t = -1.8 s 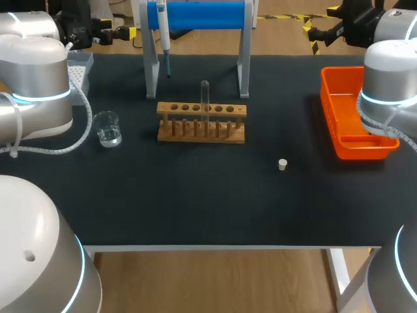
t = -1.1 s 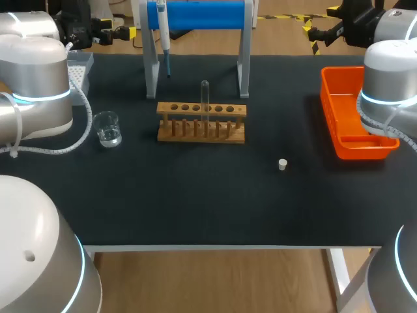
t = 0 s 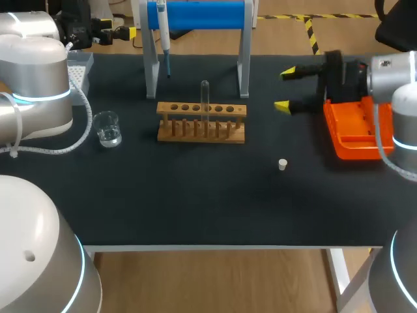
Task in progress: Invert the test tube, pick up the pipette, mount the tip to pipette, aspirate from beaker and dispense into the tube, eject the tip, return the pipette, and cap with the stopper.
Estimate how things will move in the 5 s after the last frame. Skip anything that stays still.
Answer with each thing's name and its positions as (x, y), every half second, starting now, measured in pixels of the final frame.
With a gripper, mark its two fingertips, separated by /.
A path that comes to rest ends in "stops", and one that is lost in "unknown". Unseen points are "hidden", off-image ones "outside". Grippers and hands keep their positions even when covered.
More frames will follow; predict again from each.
robot's left gripper: (113, 23)/(134, 30) (120, 24)/(140, 33) (147, 50)/(165, 68) (160, 81)/(175, 100) (156, 89)/(172, 107) stops
robot's right gripper: (273, 105)/(278, 79) (264, 115)/(269, 88) (264, 115)/(269, 88) (264, 115)/(269, 88) (264, 115)/(269, 88) (264, 115)/(269, 88) (246, 116)/(247, 89) (224, 109)/(224, 85) (211, 107)/(209, 84) (201, 105)/(199, 84) (199, 104)/(196, 83)

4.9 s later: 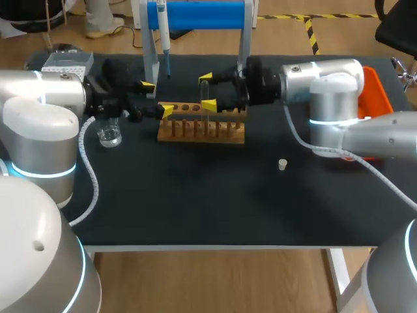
clear glass test tube: (205, 108) (205, 107) (205, 107) (205, 104) (206, 98) (206, 93) (207, 89) (210, 87) (214, 86) (218, 85) (217, 83)
robot's right gripper: (199, 104)/(197, 83) (197, 100)/(196, 88) (197, 96)/(197, 91) (197, 92)/(196, 88) (198, 85)/(197, 80) (197, 80)/(197, 75) (198, 73)/(197, 68) (204, 66)/(204, 62) (208, 67)/(208, 62) (207, 55)/(208, 54) (204, 55)/(205, 57)

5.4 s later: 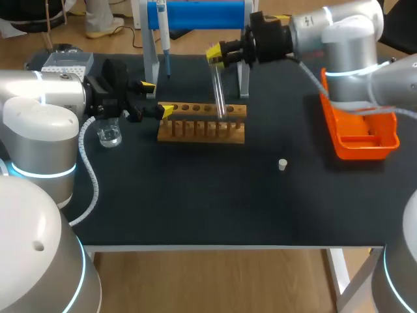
clear glass test tube: (217, 82) (221, 83) (224, 83) stops
robot's left gripper: (156, 89)/(172, 107) (156, 89)/(172, 107) (156, 89)/(172, 107) (156, 89)/(172, 107) (156, 89)/(172, 107) (161, 74)/(176, 100) (172, 72)/(182, 107) (174, 71)/(179, 109) (180, 76)/(182, 110) (210, 83)/(207, 110) (225, 80)/(221, 107)
robot's right gripper: (204, 56)/(205, 61) (210, 56)/(211, 63) (211, 61)/(211, 68) (214, 59)/(213, 66) stops

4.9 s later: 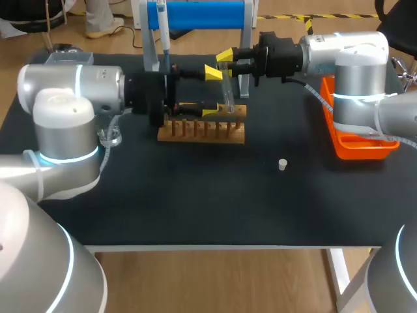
robot's left gripper: (222, 80)/(219, 107) (233, 81)/(229, 109) (237, 80)/(234, 109) (238, 85)/(236, 105) (237, 93)/(236, 99) stops
robot's right gripper: (214, 60)/(214, 66) (214, 60)/(214, 66) (214, 60)/(214, 66) (214, 60)/(214, 66) (214, 59)/(214, 66) (215, 49)/(214, 76) (233, 52)/(233, 70) (234, 66)/(237, 67) (242, 103)/(247, 86) (241, 124)/(249, 97) (232, 126)/(246, 102)

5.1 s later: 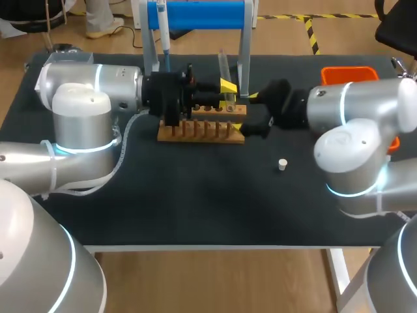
clear glass test tube: (226, 81) (226, 81) (226, 81) (226, 81) (226, 81) (226, 81) (225, 79) (222, 72) (218, 65) (214, 61) (210, 54)
robot's left gripper: (237, 92)/(236, 99) (237, 92)/(236, 99) (237, 92)/(236, 99) (237, 92)/(236, 99) (237, 92)/(236, 99) (237, 92)/(236, 99) (237, 92)/(236, 99) (231, 72)/(231, 80) (228, 61)/(228, 70) (222, 49)/(223, 57) (219, 34)/(219, 40)
robot's right gripper: (232, 126)/(245, 102) (240, 130)/(251, 107) (239, 132)/(249, 108) (238, 133)/(248, 109) (237, 133)/(247, 109) (230, 132)/(242, 110) stops

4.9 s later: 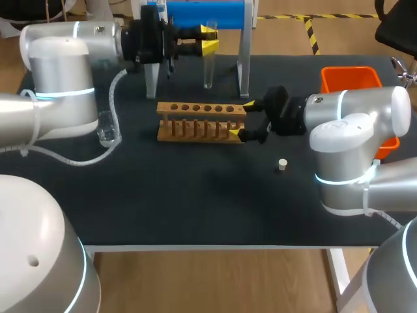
clear glass test tube: (210, 53) (209, 55) (208, 61) (208, 66) (208, 70) (207, 76) (206, 79) (207, 83) (206, 85) (206, 90) (206, 92)
robot's left gripper: (218, 34)/(219, 41) (217, 33)/(218, 39) (214, 41)/(215, 47) (215, 47)/(216, 51) (214, 52)/(215, 56) (213, 55)/(214, 59) (212, 58)/(213, 63) (213, 64)/(214, 68) (212, 66)/(213, 71) (212, 72)/(212, 76) (211, 75)/(212, 79)

